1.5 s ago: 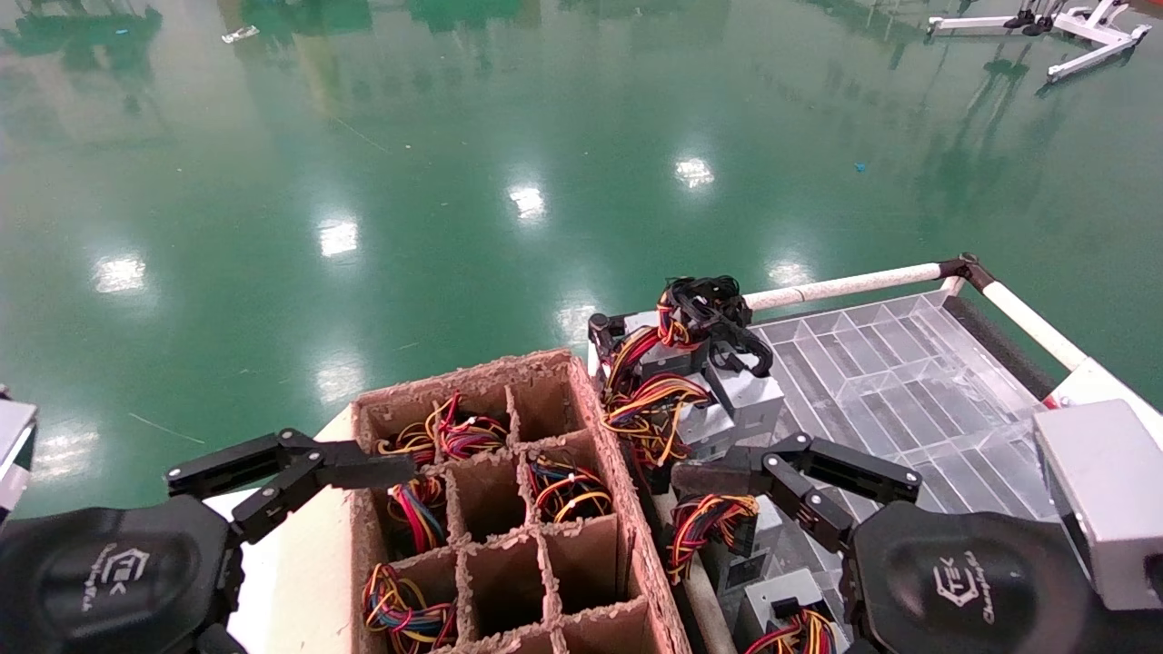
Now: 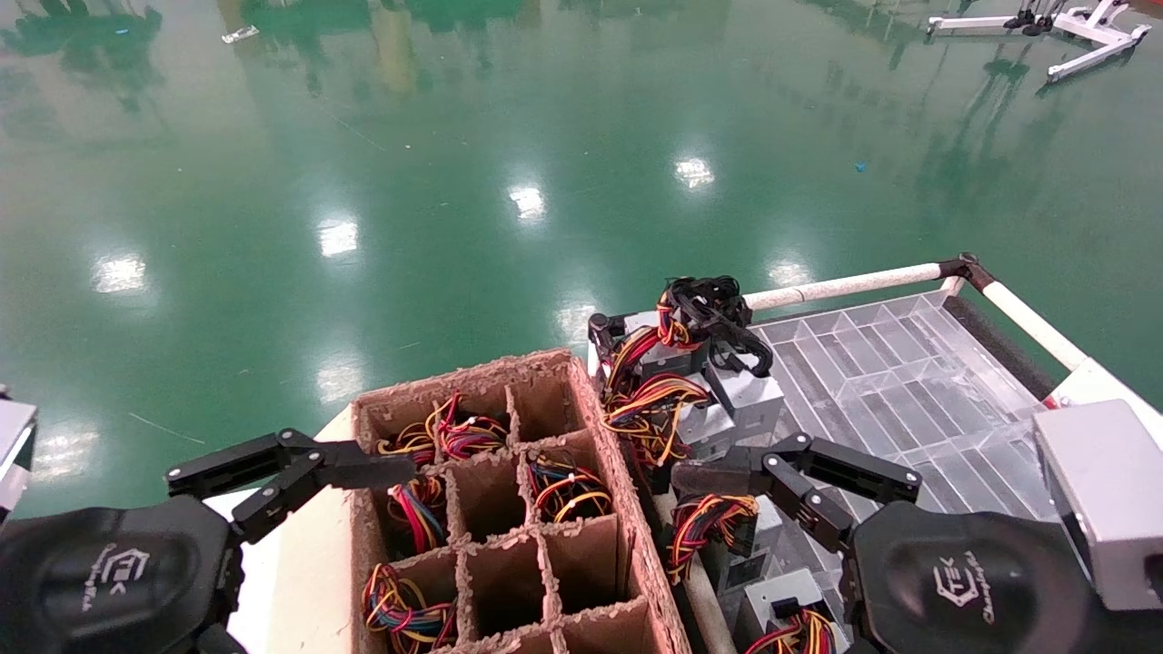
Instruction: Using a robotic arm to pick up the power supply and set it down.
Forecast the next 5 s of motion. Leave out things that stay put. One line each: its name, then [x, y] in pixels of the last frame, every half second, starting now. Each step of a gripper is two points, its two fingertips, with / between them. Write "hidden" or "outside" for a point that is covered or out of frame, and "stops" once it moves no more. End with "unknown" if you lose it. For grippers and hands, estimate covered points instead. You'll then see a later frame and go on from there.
robot's left gripper: outside/[412, 465] outside/[412, 465] outside/[412, 465] outside/[412, 465] outside/[412, 465] outside/[417, 471] [434, 620]/[433, 494] [446, 574]/[445, 528] [447, 556]/[447, 545] stops
robot's right gripper: outside/[686, 520] outside/[686, 520] outside/[686, 520] outside/[686, 520] outside/[686, 520] outside/[686, 520] [685, 644]/[689, 491] [664, 558]/[668, 447] [621, 526]/[609, 435] [602, 512]/[582, 434] [591, 506]/[576, 451]

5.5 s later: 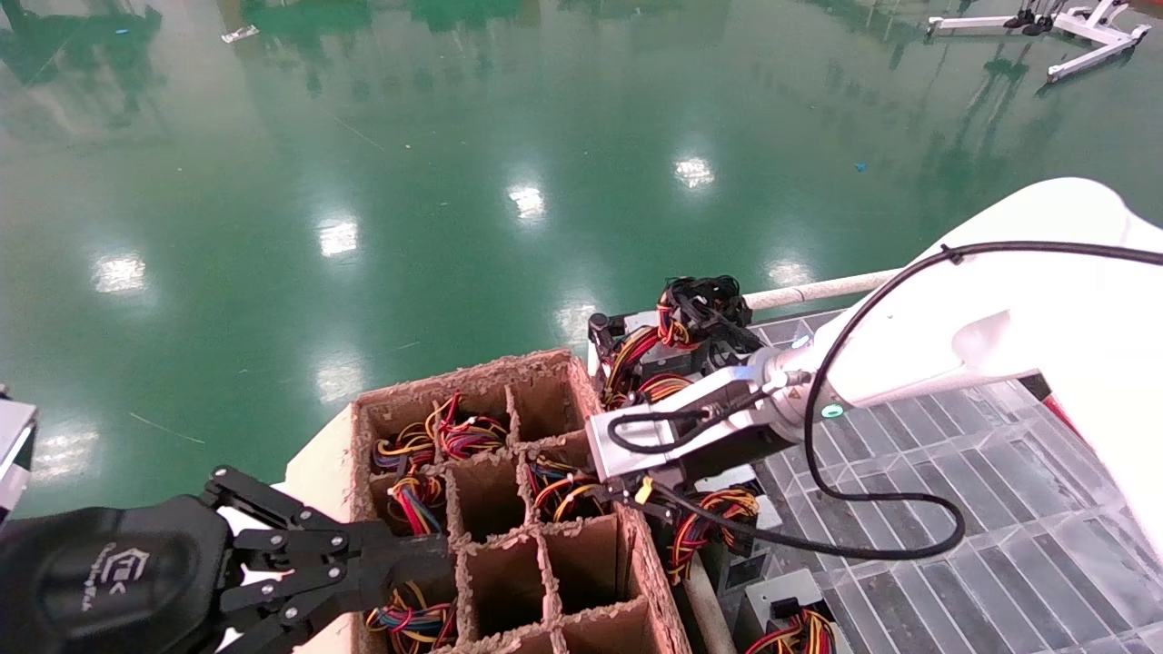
grey power supply with coloured cables: [571, 507] [567, 509] [558, 500] [546, 476] [546, 432] [557, 380] [568, 328] [576, 258] [758, 268] [798, 336] [792, 414]
brown cardboard divider: [505, 576] [503, 576] [498, 565] [488, 542] [504, 500] [538, 452] [573, 404] [490, 563] [471, 609] stops
robot's left gripper: [447, 555]/[447, 545] [447, 555]/[447, 545] [447, 561]/[447, 539] [441, 598]/[440, 509] [422, 645]/[424, 479] outside/[413, 466] stops
robot's right gripper: [590, 502]/[583, 480] [576, 497]/[575, 492] [572, 453]/[571, 448] [577, 387]/[577, 382] [561, 289]/[562, 284] [564, 128]/[565, 123] [598, 77]/[599, 71] [643, 23]/[645, 17] [816, 49]/[818, 43] [912, 175]/[914, 170] [866, 281]/[868, 277]

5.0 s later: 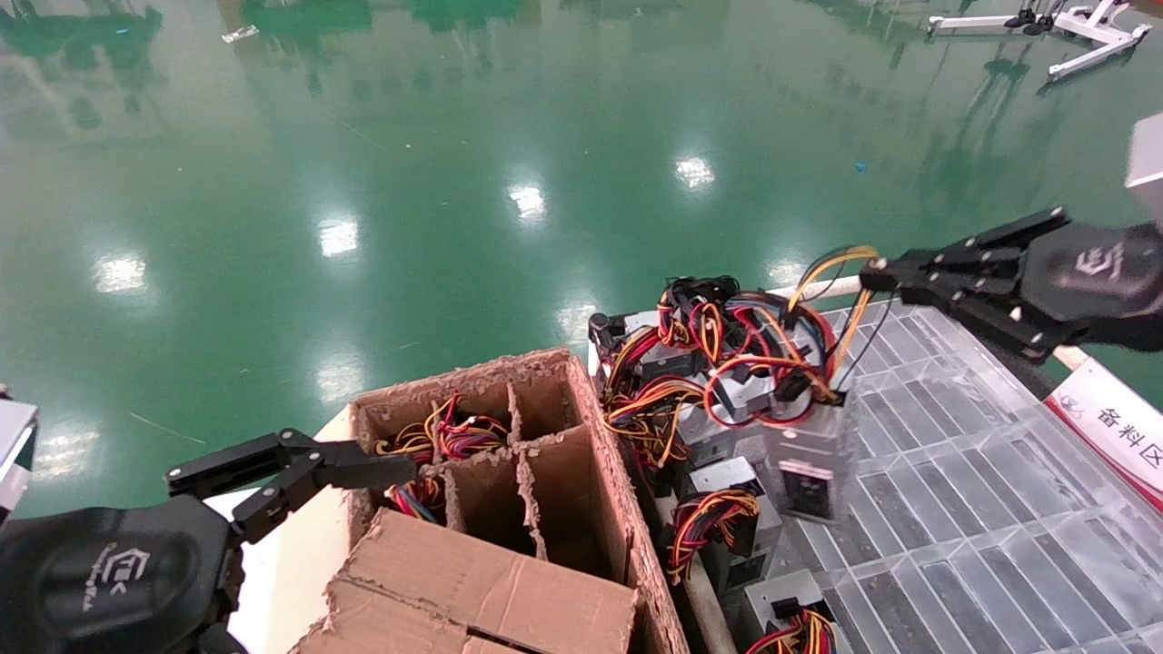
grey power supply with coloured cables: [792, 414] [787, 429] [783, 443] [778, 458] [784, 453] [789, 432] [772, 428] [787, 471] [788, 487] stops
robot's right gripper: [866, 281]/[868, 277] [827, 323]/[828, 320] [826, 346]/[828, 343] [819, 351]/[821, 348] [835, 346]/[837, 344] [838, 326]/[840, 325] [824, 336]/[826, 335] [862, 366]/[864, 365] [875, 394]/[877, 393] [874, 397]/[880, 395] [905, 409]/[924, 396]

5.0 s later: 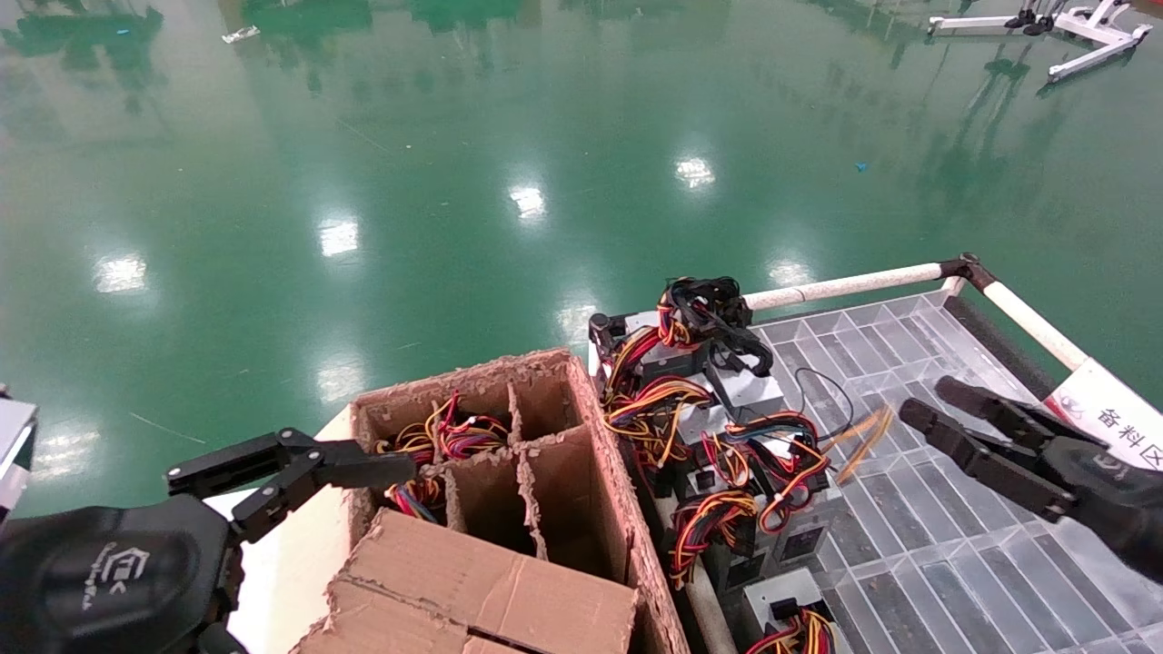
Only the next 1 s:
robot's right gripper: [905, 409]/[924, 396] [940, 408]/[973, 378] [876, 422]/[904, 372]

